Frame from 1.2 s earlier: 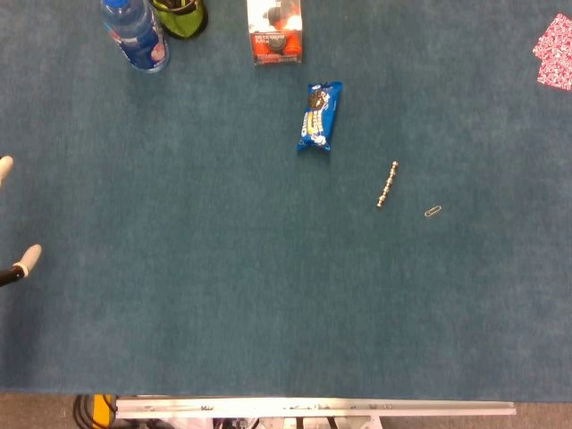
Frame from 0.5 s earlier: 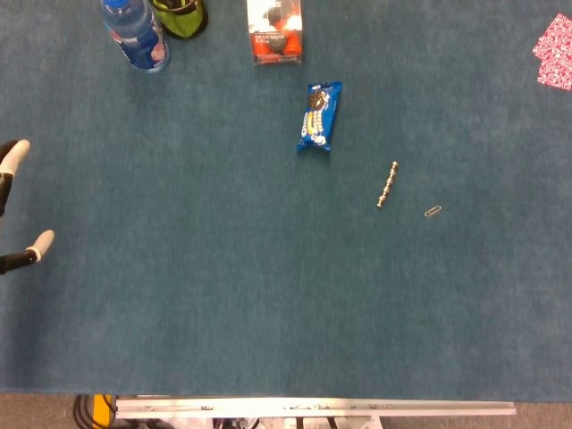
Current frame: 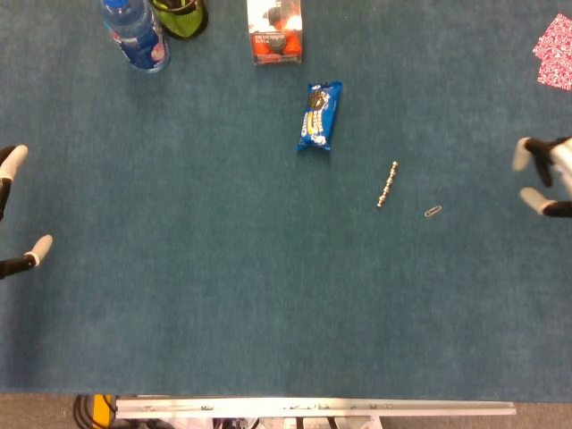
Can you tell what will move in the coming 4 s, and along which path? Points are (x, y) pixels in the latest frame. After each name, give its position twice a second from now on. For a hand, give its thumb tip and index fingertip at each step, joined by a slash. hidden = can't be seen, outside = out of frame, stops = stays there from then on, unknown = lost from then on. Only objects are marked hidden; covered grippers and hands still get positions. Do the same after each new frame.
silver beaded metal rod: (388, 184) (388, 184) (388, 184) (388, 184) (388, 184) (388, 184) (390, 183) (399, 184) (409, 188)
left robot hand: (49, 237)/(24, 147) (50, 242)/(25, 154) (47, 245)/(21, 156) (40, 244)/(13, 157) (37, 244)/(8, 157) (35, 245)/(6, 157) (34, 244)/(4, 158) (36, 245)/(7, 158) (39, 244)/(12, 157)
right robot hand: (523, 191)/(517, 168) (445, 190)/(433, 171) (408, 205)/(395, 189) (391, 206)/(382, 194) (386, 204)/(378, 195) (383, 205)/(377, 197) (383, 203)/(380, 196) (389, 204)/(387, 196) (398, 208)/(397, 200)

